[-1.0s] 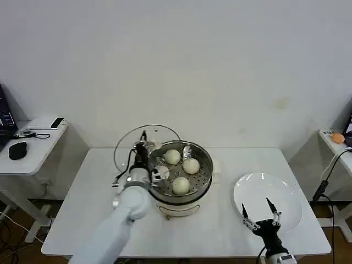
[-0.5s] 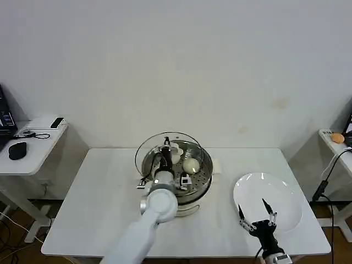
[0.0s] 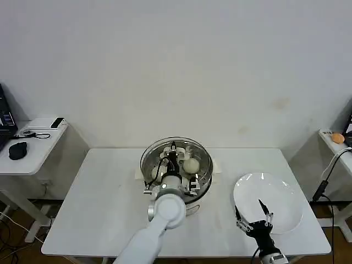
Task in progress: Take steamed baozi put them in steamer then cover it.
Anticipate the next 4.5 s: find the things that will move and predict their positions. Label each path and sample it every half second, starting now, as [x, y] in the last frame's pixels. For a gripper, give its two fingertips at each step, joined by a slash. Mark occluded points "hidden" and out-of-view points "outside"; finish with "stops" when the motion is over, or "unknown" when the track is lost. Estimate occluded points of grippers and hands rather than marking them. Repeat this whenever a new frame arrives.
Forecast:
robot's left gripper: [178, 144]/[178, 144] [179, 147]/[179, 147] [181, 148]/[181, 148] [181, 141]/[182, 155] [181, 141]/[182, 156] [174, 145]/[176, 160] [147, 149]/[158, 163] [86, 176]/[110, 180] [70, 216]/[94, 214] [62, 225]/[88, 221]
robot's right gripper: [237, 203]/[258, 198] [235, 204]/[255, 199] [234, 205]/[254, 200] [232, 205]/[252, 200] [232, 206]/[251, 201] [230, 208]/[250, 202] [231, 210]/[251, 204] [240, 215]/[260, 209] [240, 216]/[259, 211] [232, 220]/[251, 214]

